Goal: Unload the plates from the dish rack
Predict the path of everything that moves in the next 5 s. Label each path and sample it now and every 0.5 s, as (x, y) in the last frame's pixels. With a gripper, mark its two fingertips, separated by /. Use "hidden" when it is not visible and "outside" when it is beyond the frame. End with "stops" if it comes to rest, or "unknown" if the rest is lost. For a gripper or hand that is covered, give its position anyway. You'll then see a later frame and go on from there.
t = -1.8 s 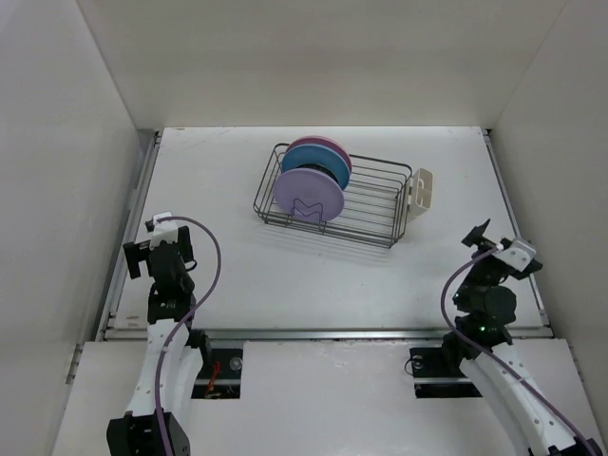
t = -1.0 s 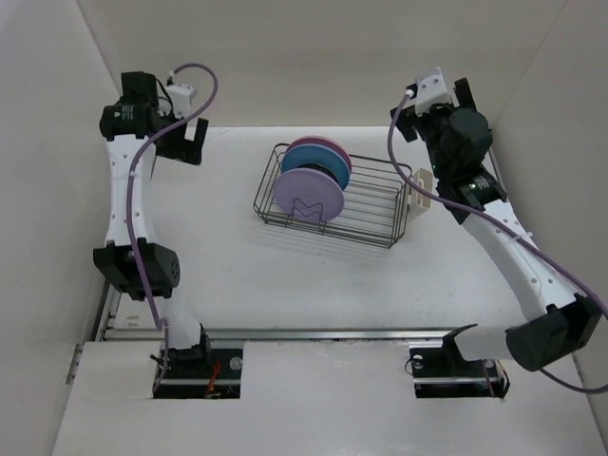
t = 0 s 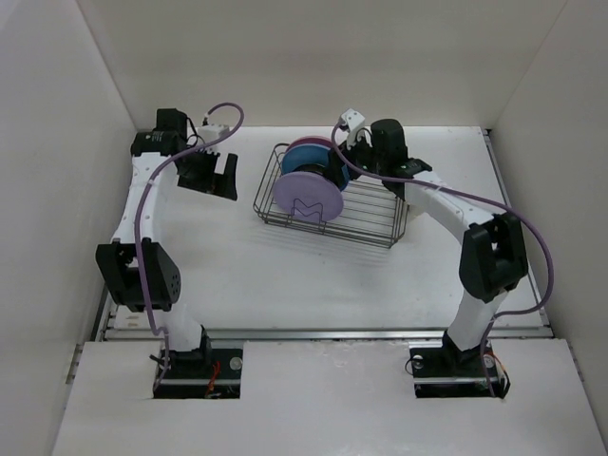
purple plate: (308, 197) (309, 196) (307, 192) (309, 173) (289, 186) (269, 218) (245, 207) (207, 200) (215, 220) (217, 227) (217, 228)
robot's left gripper: (208, 190)/(237, 197) (205, 168)/(236, 171) (198, 170)/(233, 178) (192, 184)/(228, 192) (213, 182)/(246, 192) (234, 210)/(243, 213) (227, 216)/(231, 217) (188, 220)/(191, 218) (195, 242)/(200, 238) (183, 246)/(195, 237) (173, 232)/(187, 224)
robot's right gripper: (323, 172)/(340, 157) (328, 166)/(347, 152) (319, 188)/(332, 177) (330, 183)/(333, 180) (305, 162)/(308, 159) (286, 210)/(288, 208) (278, 206)/(291, 191) (316, 156)/(331, 150) (325, 183)/(333, 179) (323, 185)/(330, 182) (319, 191)/(338, 183)

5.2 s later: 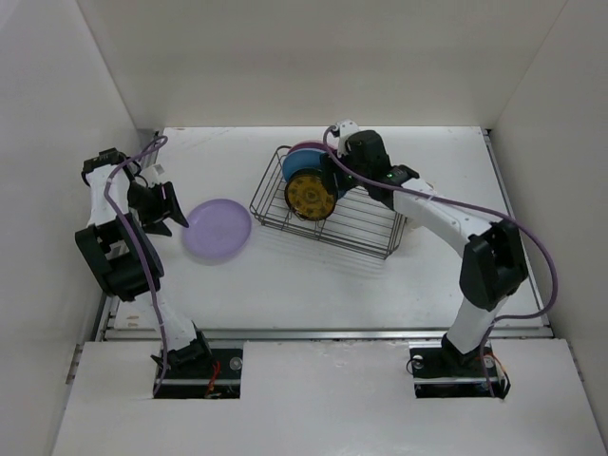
yellow patterned plate: (311, 196) (310, 195) (308, 191) (291, 171) (276, 278) (273, 287) stops
teal patterned plate: (313, 190) (313, 190) (313, 190) (313, 190) (313, 190) (313, 188) (313, 188) (311, 184) (309, 175) (310, 166) (283, 246)
robot's right gripper: (322, 182)/(341, 173) (323, 193)/(334, 188) (327, 190)/(327, 190) (314, 171)/(315, 170) (294, 269)/(294, 268) (292, 274)/(301, 261) (289, 177)/(307, 163) (316, 180)/(330, 174) (326, 177)/(327, 177) (326, 158)/(326, 158) (283, 238)/(284, 237)

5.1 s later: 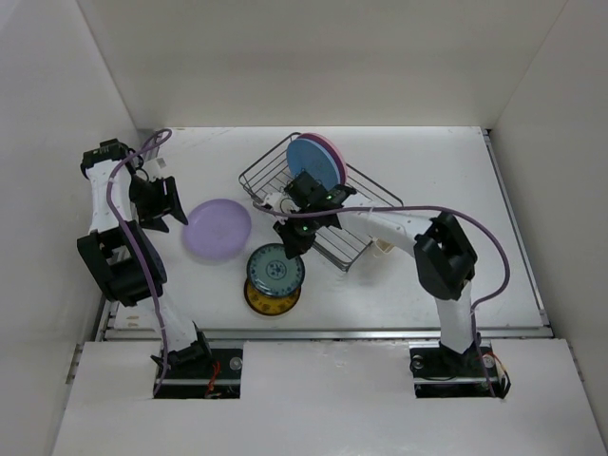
teal patterned plate: (275, 270) (270, 291) (267, 297) stops
blue plate: (313, 169) (313, 169) (313, 169) (313, 169) (314, 168) (313, 163) (308, 153) (285, 164) (253, 201) (241, 225) (234, 224)
robot's left gripper: (170, 229)/(186, 223) (170, 230)/(187, 224) (166, 229)/(186, 222) (139, 214)/(176, 207) (133, 190)/(171, 182) (140, 203)/(177, 195) (148, 205)/(184, 198) (166, 204)/(200, 201) (200, 195)/(230, 198) (220, 222)/(223, 222) (205, 220)/(209, 220)
robot's right gripper: (287, 256)/(288, 255) (279, 280)/(285, 265) (289, 167)/(313, 153) (320, 152)/(335, 148) (322, 157)/(332, 153) (330, 158)/(332, 157) (338, 144)/(339, 143) (335, 139)/(336, 138) (276, 185)/(277, 184) (268, 208)/(269, 207) (256, 205)/(270, 191)

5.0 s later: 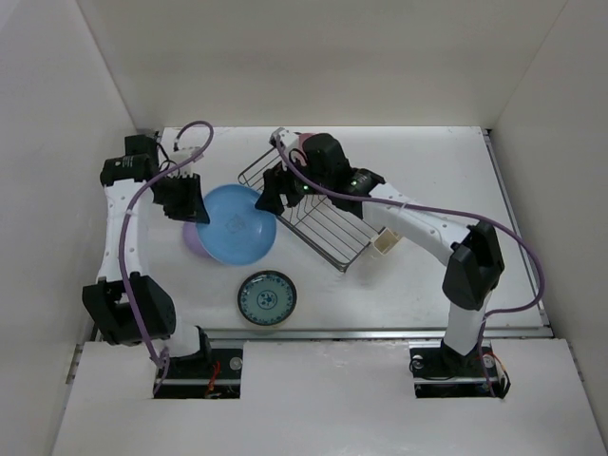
blue plate: (236, 224) (217, 223) stops
pink plate: (319, 163) (319, 163) (321, 161) (322, 153) (305, 140) (242, 206) (238, 210) (221, 204) (213, 216) (215, 225) (215, 225)
robot's left gripper: (205, 220)/(209, 220) (183, 226)/(186, 225) (181, 238)/(192, 232) (171, 235)/(194, 226) (167, 222)/(194, 215) (190, 208)/(219, 211) (207, 218)/(210, 218) (183, 218)/(186, 217) (176, 242)/(200, 231) (136, 229)/(174, 220) (106, 256)/(144, 239)
robot's right gripper: (256, 205)/(270, 191) (305, 138)/(334, 133) (333, 160)/(344, 156) (345, 152)/(348, 151) (334, 130)/(337, 129) (260, 205)/(262, 203) (261, 204)/(266, 198) (266, 189)/(286, 174) (285, 173)/(311, 159) (342, 155)/(380, 150) (473, 183)/(512, 205)

